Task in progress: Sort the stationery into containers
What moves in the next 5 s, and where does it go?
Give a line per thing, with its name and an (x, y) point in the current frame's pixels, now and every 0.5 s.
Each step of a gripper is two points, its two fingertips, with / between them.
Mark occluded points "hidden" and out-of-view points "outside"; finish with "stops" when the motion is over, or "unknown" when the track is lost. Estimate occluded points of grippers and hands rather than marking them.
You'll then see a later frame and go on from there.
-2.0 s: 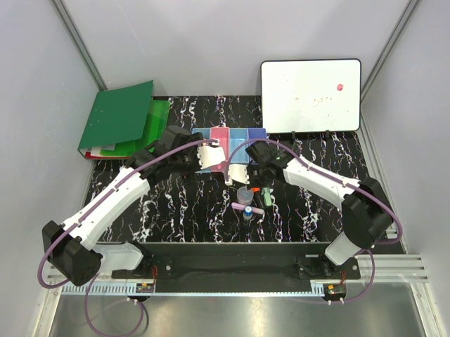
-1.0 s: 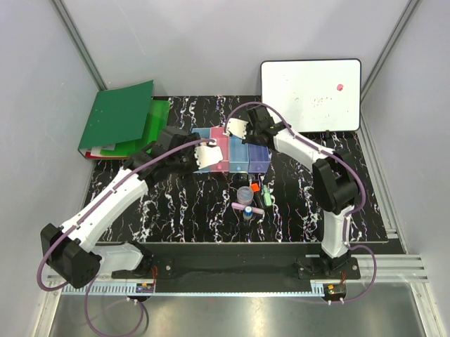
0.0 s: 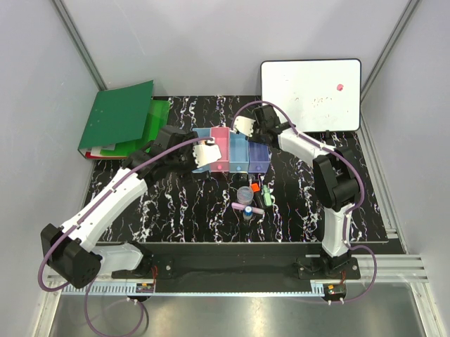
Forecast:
light green highlighter: (267, 197) (267, 197) (267, 197) (267, 197) (267, 197) (267, 197) (270, 196) (272, 197) (276, 195) (265, 166) (257, 149)
robot's left gripper: (190, 149)/(198, 174) (189, 149)/(197, 174) (186, 148)/(194, 174) (186, 146)/(194, 172) (188, 145)/(195, 171) (188, 143)/(195, 169) (190, 139)/(196, 165) stops
robot's right gripper: (264, 138)/(266, 131) (276, 144)/(279, 138) (276, 198)/(282, 191) (268, 203)/(276, 197) (262, 197)/(270, 191) (263, 196)/(270, 190) (267, 198)/(272, 192) (271, 198)/(273, 196) (275, 195)/(277, 193) (263, 157)/(265, 156) (255, 150)/(257, 148)

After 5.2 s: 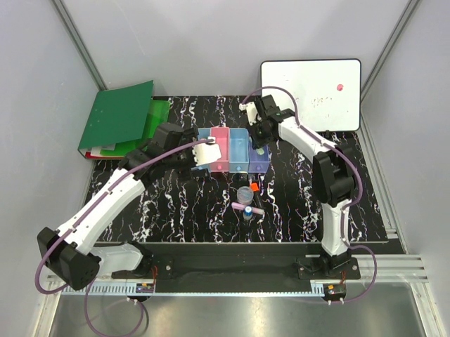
robot's left gripper: (189, 142)/(196, 169) (190, 143)/(197, 170) (191, 144)/(199, 170) (208, 162)/(211, 189) (245, 193)/(237, 218) (252, 201)/(242, 222) (252, 204)/(245, 219) (251, 206)/(246, 217) (251, 206)/(246, 217) (255, 202)/(250, 213) (255, 203)/(249, 215)
robot's right gripper: (256, 147)/(258, 145) (255, 152)/(257, 151) (253, 148)/(263, 140) (278, 140)/(286, 126) (310, 161)/(318, 146) (313, 162)/(321, 149) (314, 163)/(321, 151) stops

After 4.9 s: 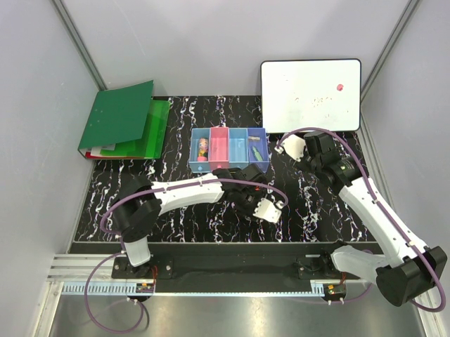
small blue-capped bottle: (247, 213) (247, 213) hidden hidden hidden hidden hidden hidden hidden (219, 140) (219, 140)
robot's left gripper: (255, 203)/(249, 214) (253, 208)/(249, 215) (252, 210)/(249, 215) (243, 182)/(242, 188) (219, 131)/(221, 136) (221, 139)/(221, 144) (220, 133)/(222, 144) (218, 130)/(221, 142) (237, 163)/(234, 182) (244, 185)/(242, 202) (246, 186)/(245, 202)
robot's right gripper: (315, 165)/(321, 154) (315, 165)/(321, 154) (317, 168)/(323, 158) (318, 171)/(325, 161) (319, 170)/(326, 160) (319, 169)/(326, 158) (320, 169)/(327, 158) (321, 168)/(328, 158) stops

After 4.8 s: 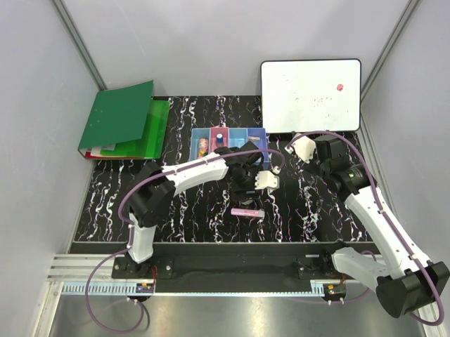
clear round jar of paper clips: (245, 195) (245, 195) (245, 195) hidden hidden hidden hidden (219, 150) (219, 150) hidden (219, 150)
robot's left gripper: (246, 184)/(245, 201) (249, 189)/(247, 203) (247, 185)/(246, 199) (221, 143)/(225, 157) (219, 141)/(223, 153) (217, 142)/(221, 155) (217, 147)/(221, 159) (217, 143)/(222, 157) (218, 139)/(223, 154) (211, 137)/(217, 159) (203, 163)/(208, 189)
robot's right gripper: (323, 167)/(331, 157) (323, 167)/(331, 157) (323, 167)/(331, 156) (324, 166)/(332, 156) (325, 166)/(333, 156) (325, 166)/(333, 156) (324, 167)/(333, 157) (324, 167)/(332, 157) (324, 167)/(332, 157) (309, 178)/(317, 169) (279, 199)/(284, 191)

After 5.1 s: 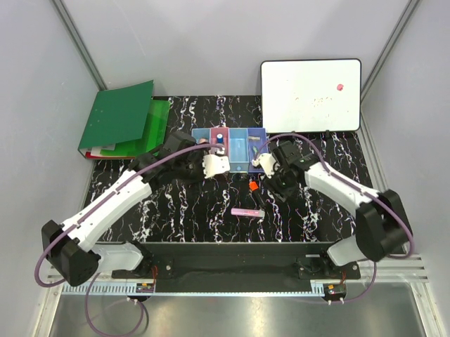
black highlighter with orange cap: (257, 194) (257, 194) (257, 194) (255, 195) (254, 197) (240, 171) (231, 148) (235, 141) (236, 144) stops
robot's left gripper: (203, 162)/(208, 188) (199, 161)/(205, 187) (198, 160)/(203, 187) (197, 162)/(202, 189) (196, 160)/(201, 187) (191, 158)/(196, 186) (188, 160)/(193, 188) (184, 161)/(190, 189) stops
robot's right gripper: (276, 199)/(281, 191) (253, 189)/(258, 182) (254, 198)/(260, 190) (257, 198)/(260, 195) (256, 198)/(258, 196) (242, 174)/(244, 173) (230, 151)/(233, 150) (237, 140)/(240, 139) (237, 147)/(239, 146) stops

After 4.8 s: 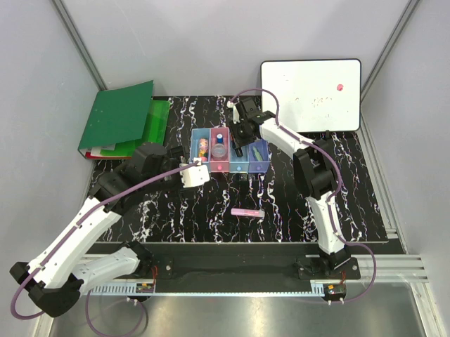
pink highlighter: (247, 212) (247, 212) (247, 212) (247, 212) (247, 212) (247, 212) (247, 212) (246, 212) (245, 208) (244, 186) (240, 158)
robot's left gripper: (184, 158)/(190, 187) (184, 158)/(190, 187) (184, 158)/(190, 186) (181, 166)/(188, 194) (181, 165)/(187, 193) (180, 163)/(187, 190) (177, 159)/(185, 187) (176, 159)/(185, 187) (174, 158)/(183, 186) (162, 161)/(176, 187) (164, 158)/(178, 184)
robot's right gripper: (235, 147)/(240, 145) (233, 147)/(240, 145) (239, 142)/(246, 138) (257, 148)/(263, 141) (268, 195)/(270, 186) (257, 215)/(257, 205) (250, 216)/(249, 206) (246, 215)/(246, 208) (245, 212)/(245, 209) (241, 193)/(241, 191) (242, 149)/(244, 148)

